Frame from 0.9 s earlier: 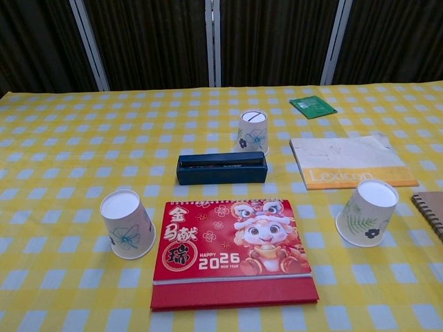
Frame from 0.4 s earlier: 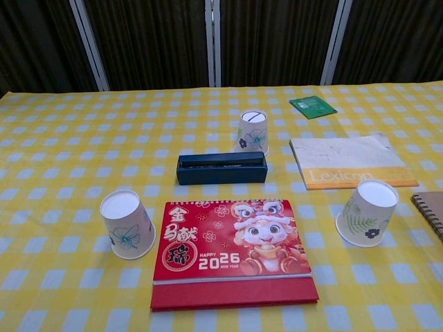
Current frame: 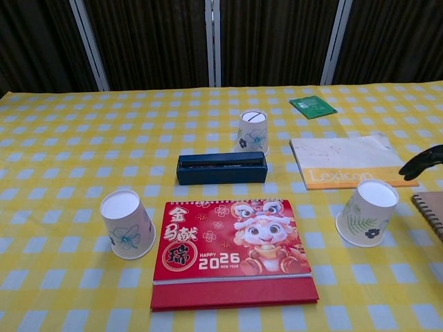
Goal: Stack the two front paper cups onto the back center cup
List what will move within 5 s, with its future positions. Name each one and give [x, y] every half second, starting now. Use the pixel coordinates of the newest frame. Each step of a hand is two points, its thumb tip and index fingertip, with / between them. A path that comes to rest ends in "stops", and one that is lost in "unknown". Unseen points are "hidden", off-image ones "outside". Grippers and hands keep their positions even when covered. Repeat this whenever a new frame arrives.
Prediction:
white paper cup with fern print: [366, 213] [366, 213] [365, 212] [343, 151] [309, 92] [254, 93] [252, 102] [256, 99] [254, 121] [253, 129] [253, 129]
right robot hand: [442, 225]/[400, 173] [403, 220]/[357, 165] [381, 210]/[350, 177] [356, 147]/[332, 116] [316, 83]/[299, 57] [254, 82]/[246, 62] [248, 93]/[239, 71] [253, 90]/[244, 68] [274, 97]/[253, 46] [375, 116]/[340, 39] outside

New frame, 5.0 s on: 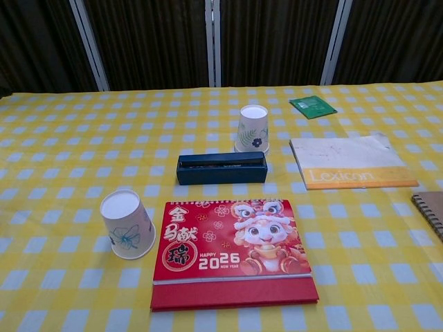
white paper cup with blue flower print: [128, 224] [128, 224] [128, 224] [127, 219] [154, 131] [221, 60] [238, 81] [251, 99] [253, 122] stops
left robot hand: [0, 169]/[11, 93] [46, 225]/[115, 155] [103, 234]/[165, 177] [120, 225]/[143, 200] [148, 135]/[166, 108] [222, 57]/[232, 30] [242, 79]/[251, 54] [254, 95]/[269, 66] [254, 104]/[283, 55] [236, 93]/[262, 32] [98, 93]/[111, 12]

